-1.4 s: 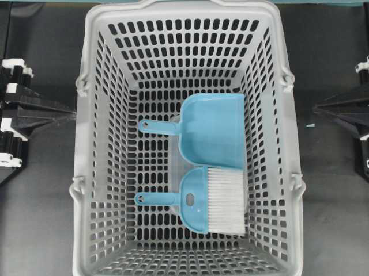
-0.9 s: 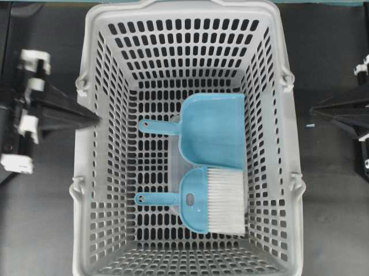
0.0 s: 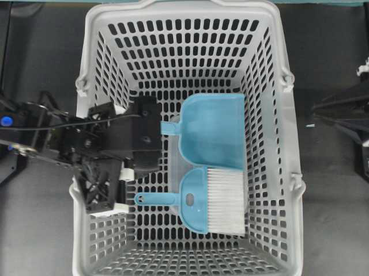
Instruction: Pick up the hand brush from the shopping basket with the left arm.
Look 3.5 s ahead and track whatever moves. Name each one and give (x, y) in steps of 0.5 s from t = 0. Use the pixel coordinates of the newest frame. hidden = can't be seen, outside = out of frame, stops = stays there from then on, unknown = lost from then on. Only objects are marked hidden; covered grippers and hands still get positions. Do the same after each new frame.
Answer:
blue hand brush with white bristles: (199, 200) (199, 200) (199, 200) (199, 200) (199, 200) (199, 200) (203, 200) (207, 200)
robot's left gripper: (141, 171) (150, 182) (154, 190) (157, 193) (158, 195) (159, 196) (159, 200) (161, 202)
robot's right gripper: (338, 109) (358, 108) (360, 107) (361, 107) (360, 108) (359, 109) stops

